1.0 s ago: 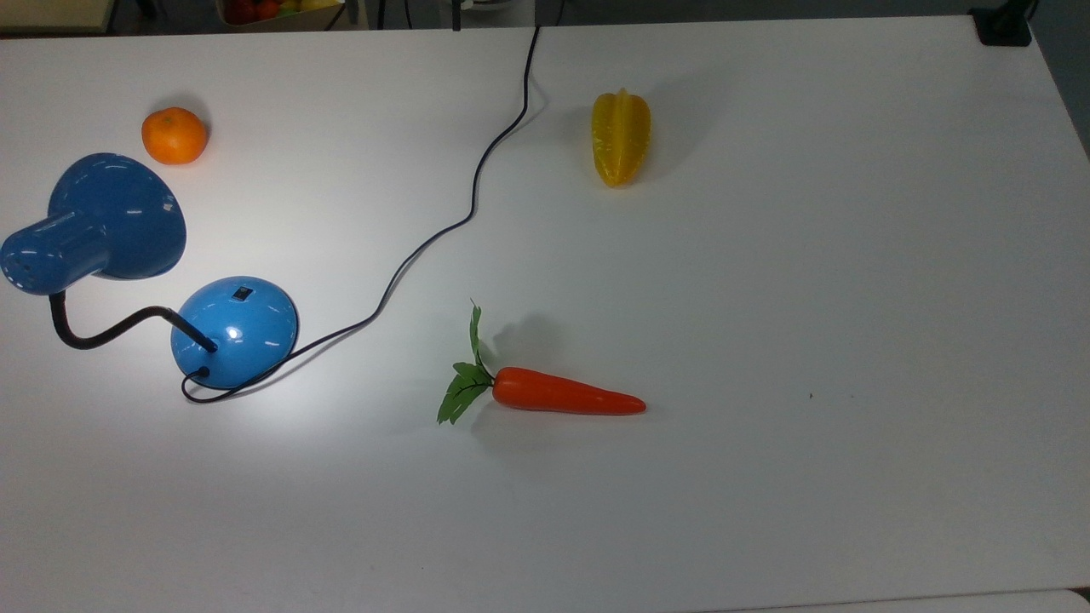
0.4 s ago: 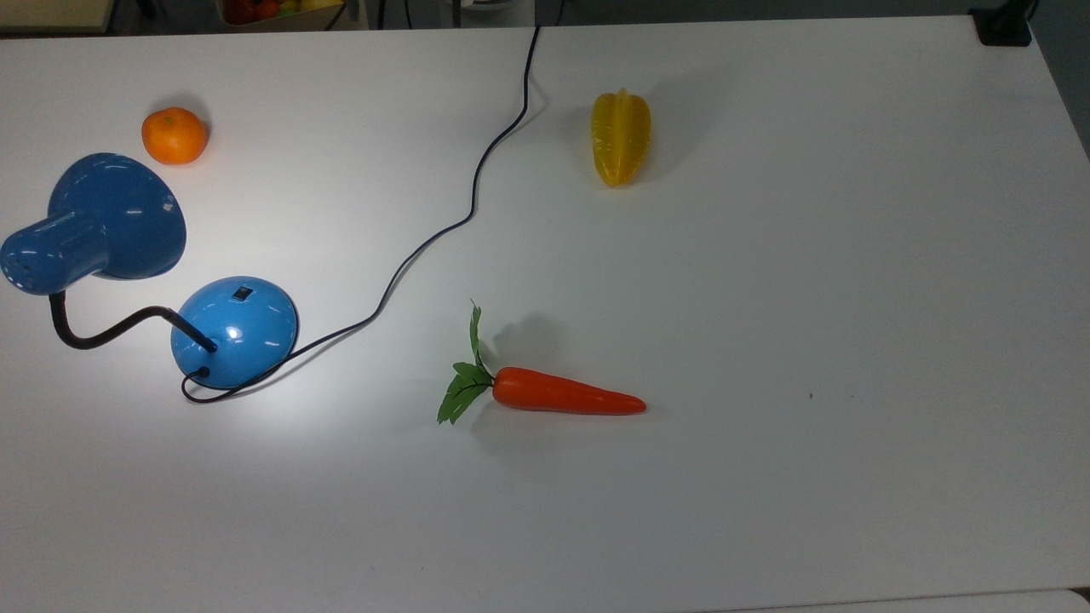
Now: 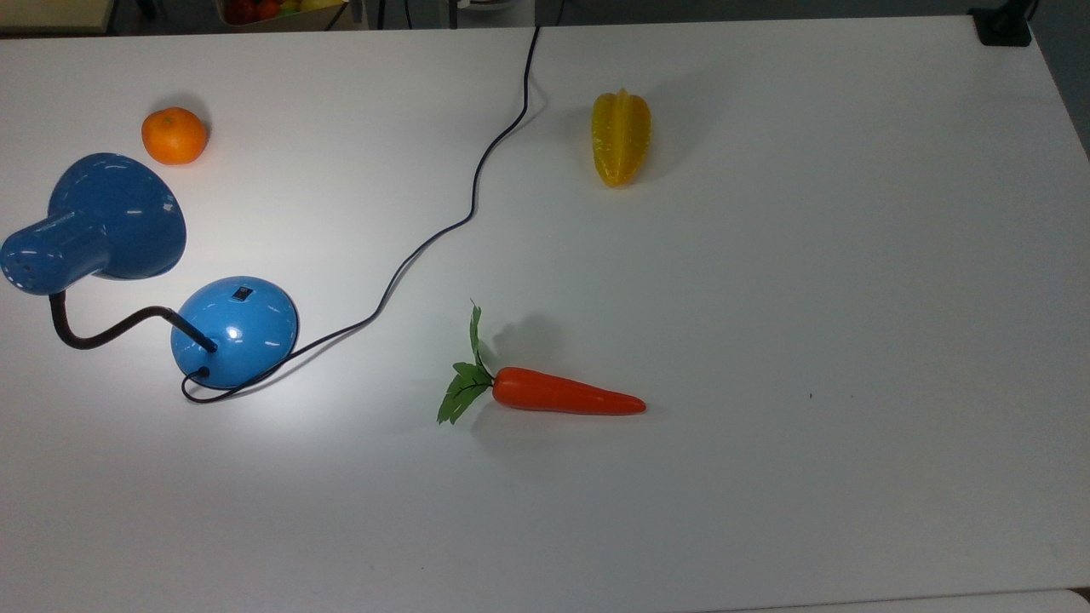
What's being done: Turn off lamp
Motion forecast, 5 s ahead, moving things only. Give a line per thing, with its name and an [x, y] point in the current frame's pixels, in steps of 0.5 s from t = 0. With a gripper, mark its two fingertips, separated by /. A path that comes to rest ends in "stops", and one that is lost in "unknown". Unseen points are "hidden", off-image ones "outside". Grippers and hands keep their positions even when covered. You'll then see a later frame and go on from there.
gripper: [361, 17]/[448, 22] [398, 27]/[410, 28] [384, 45]/[384, 45] [330, 105]/[331, 105] [270, 173]/[271, 173] [252, 230]/[253, 230] [239, 266]/[240, 266] [236, 278]/[237, 278] [240, 286]/[240, 286] [241, 286]/[242, 286] [270, 256]/[271, 256]

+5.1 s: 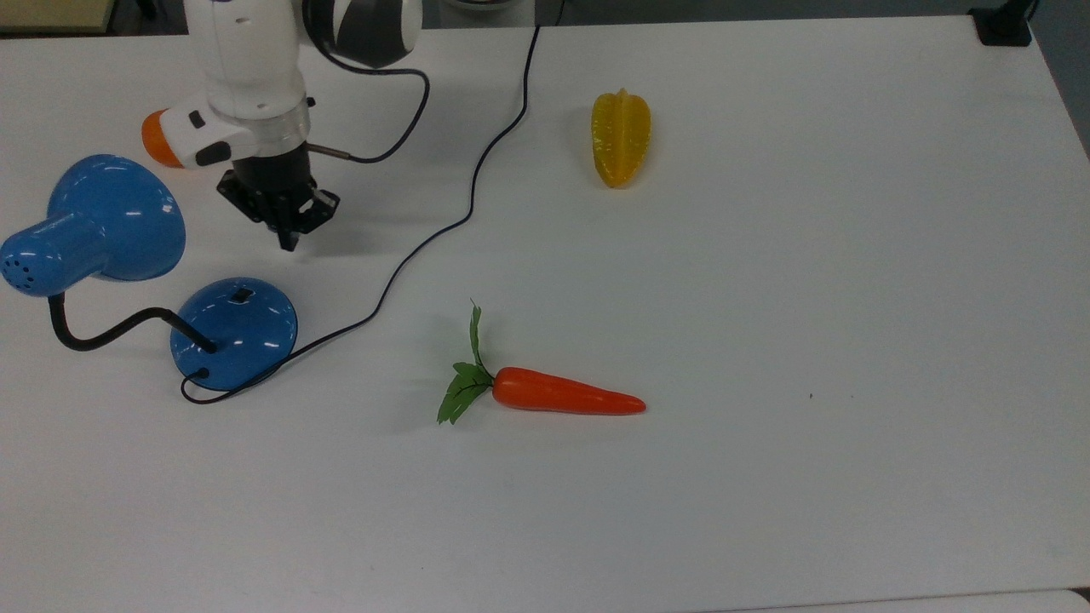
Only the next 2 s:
gripper: [291, 244]/[292, 244] [411, 173]/[412, 173] [441, 69]/[443, 69] [400, 17]/[457, 19] [378, 4]/[472, 8]

